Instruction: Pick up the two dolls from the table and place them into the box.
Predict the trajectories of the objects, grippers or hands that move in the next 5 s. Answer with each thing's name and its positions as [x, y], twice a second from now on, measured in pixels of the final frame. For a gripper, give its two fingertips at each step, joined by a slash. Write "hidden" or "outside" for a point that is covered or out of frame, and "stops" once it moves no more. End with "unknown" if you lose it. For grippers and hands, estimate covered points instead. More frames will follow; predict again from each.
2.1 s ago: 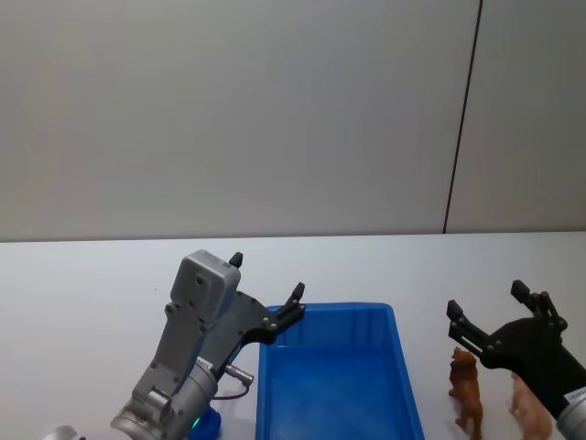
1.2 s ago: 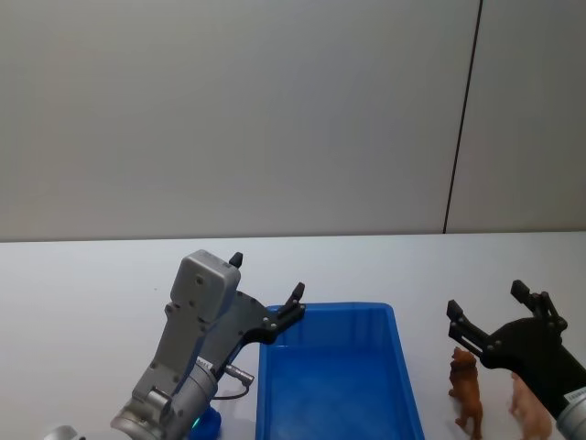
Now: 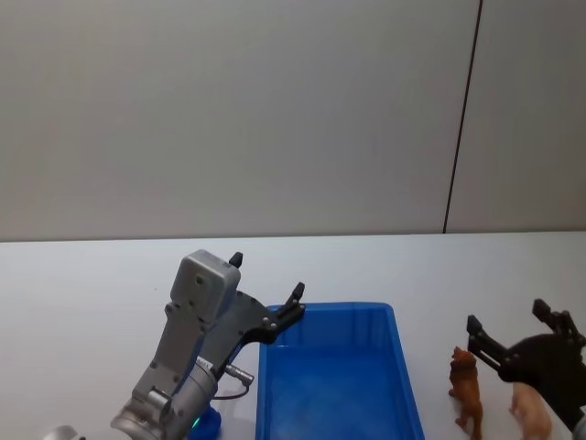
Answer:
pink toy pig: [530, 407] [530, 407] [530, 407] [530, 407] [531, 406] [530, 392] [511, 354] [453, 324] [374, 360] [322, 424] [321, 424]
robot's right gripper: [471, 323]/[533, 306] [498, 354]/[562, 342] [515, 386]/[580, 376] [514, 407]/[577, 399] [514, 417]/[554, 412] [521, 412]/[545, 409] [507, 368]/[530, 363] [447, 338]/[469, 331] [373, 342]/[400, 328] [357, 356]/[407, 331] [399, 352]/[455, 329]

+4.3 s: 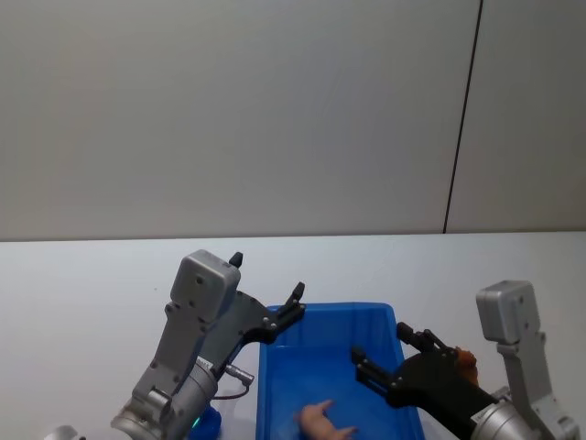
brown toy lion: [466, 391] [466, 391] [466, 391] [466, 391] [466, 391] [464, 385] [453, 356] [427, 360] [390, 388] [365, 405] [365, 405]
robot's right gripper: [355, 352]/[396, 331] [379, 354]/[434, 329] [433, 359]/[492, 338] [455, 390]/[515, 375] [450, 415]/[498, 405] [455, 407]/[478, 402] [453, 377]/[470, 373] [419, 346]/[435, 340] [363, 337]/[382, 328] [362, 335]/[406, 316] [416, 326]/[474, 309]

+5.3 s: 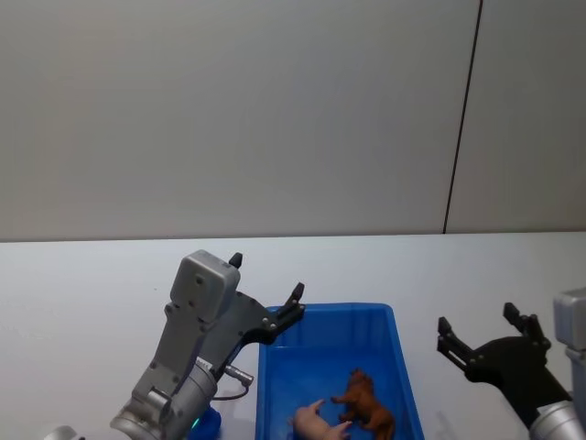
rounded blue toy: [201, 421] [201, 421] [201, 421] [201, 421] [201, 421] [202, 420] [204, 408] [210, 367] [244, 341] [292, 366] hidden
robot's left gripper: [237, 258]/[296, 288] [221, 275]/[279, 301] [194, 312]/[251, 335] [180, 353]/[237, 375] [176, 382]/[227, 402] [187, 396]/[213, 408] [195, 392]/[208, 398] [202, 351]/[212, 355] [238, 325]/[243, 328] [283, 313]/[303, 327] [291, 304]/[335, 335]
robot's right gripper: [441, 324]/[502, 309] [458, 323]/[522, 309] [464, 322]/[527, 309] stops

